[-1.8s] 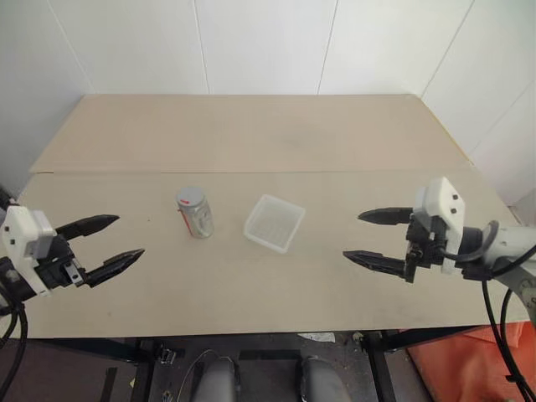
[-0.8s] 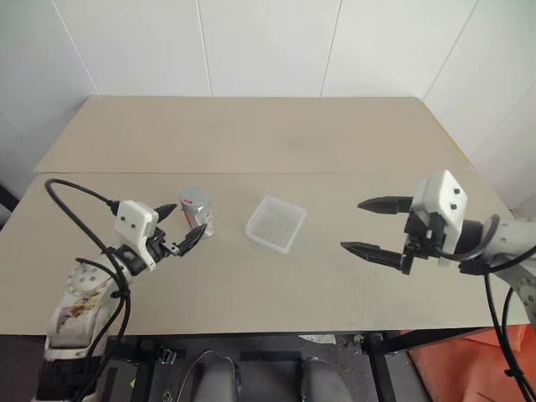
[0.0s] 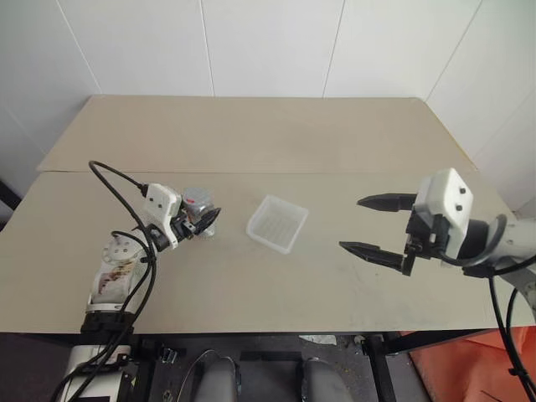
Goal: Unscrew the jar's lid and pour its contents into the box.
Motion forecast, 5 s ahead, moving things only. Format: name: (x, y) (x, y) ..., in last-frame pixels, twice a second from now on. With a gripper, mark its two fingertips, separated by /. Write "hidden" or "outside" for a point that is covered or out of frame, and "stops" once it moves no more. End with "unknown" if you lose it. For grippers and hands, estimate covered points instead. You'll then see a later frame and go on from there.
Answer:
silver jar: (198, 215) (212, 191) (238, 184) (251, 187) (256, 193) (253, 198) (238, 192) (234, 193) (231, 195) (233, 194) (237, 192)
gray lid with red mark: (193, 198) (205, 168) (233, 158) (248, 161) (252, 166) (249, 170) (233, 163) (230, 165) (227, 168) (230, 167) (234, 164)
left gripper: (193, 193)/(221, 208) (216, 171)/(230, 188) (245, 164)/(253, 185) (258, 166)/(266, 190) (265, 173)/(270, 199) (263, 178)/(267, 205) (247, 170)/(253, 196) (243, 171)/(250, 197) (239, 172)/(247, 197) (242, 171)/(249, 196) (245, 169)/(253, 193)
right gripper: (357, 203)/(338, 243) (303, 158)/(285, 201) (262, 139)/(242, 176) (244, 142)/(227, 171) (237, 151)/(238, 180) (231, 149)/(243, 187) (258, 130)/(259, 173) (274, 131)/(264, 169) (289, 132)/(270, 165) (266, 136)/(243, 167) (232, 141)/(211, 173)

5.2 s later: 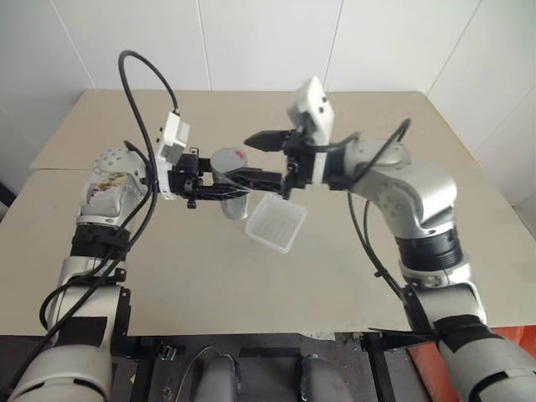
silver jar: (233, 190) (225, 195) (226, 194) (224, 193) (223, 193) (220, 193) (221, 192) (221, 191) (221, 192) stops
gray lid with red mark: (229, 162) (221, 167) (222, 165) (220, 163) (218, 163) (216, 163) (216, 162) (216, 162) (216, 162) (216, 163) (215, 167)
left gripper: (242, 168)/(250, 192) (234, 173)/(241, 197) (235, 171)/(242, 195) (233, 170)/(241, 194) (232, 170)/(240, 193) (230, 170)/(237, 193) (230, 170)/(238, 193) (230, 168)/(238, 193) (230, 168)/(238, 193) (230, 170)/(238, 194) (230, 173)/(237, 197)
right gripper: (244, 142)/(223, 174) (259, 130)/(239, 160) (217, 134)/(197, 168) (219, 139)/(200, 172) (230, 138)/(210, 171) (239, 129)/(219, 164) (217, 139)/(197, 172) (219, 141)/(199, 174) (222, 143)/(202, 181) (214, 147)/(197, 183) (211, 145)/(194, 181)

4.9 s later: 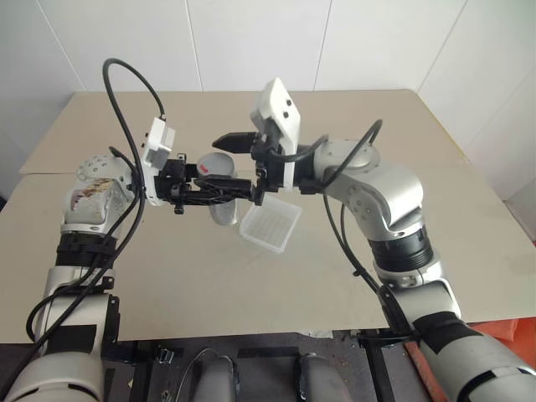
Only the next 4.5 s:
silver jar: (221, 195) (221, 196) (223, 191) (226, 185) (239, 172) (270, 150) (281, 163) (244, 155) (218, 186) (221, 197)
gray lid with red mark: (215, 167) (216, 168) (274, 199) (331, 230) (344, 240) stops
left gripper: (230, 173)/(237, 197) (230, 173)/(238, 198) (233, 170)/(241, 193) (235, 167)/(244, 188) (248, 160)/(257, 178) (284, 148)/(290, 156) (292, 165)/(298, 168) (247, 152)/(258, 146) (214, 171)/(235, 182) (210, 181)/(240, 199)
right gripper: (211, 144)/(193, 181) (211, 147)/(194, 179) (274, 179)/(254, 203) (337, 211)/(314, 226) (347, 205)/(324, 223) (319, 210)/(305, 234) (318, 203)/(304, 225) (321, 198)/(306, 222) (331, 195)/(315, 221) (334, 197)/(318, 224)

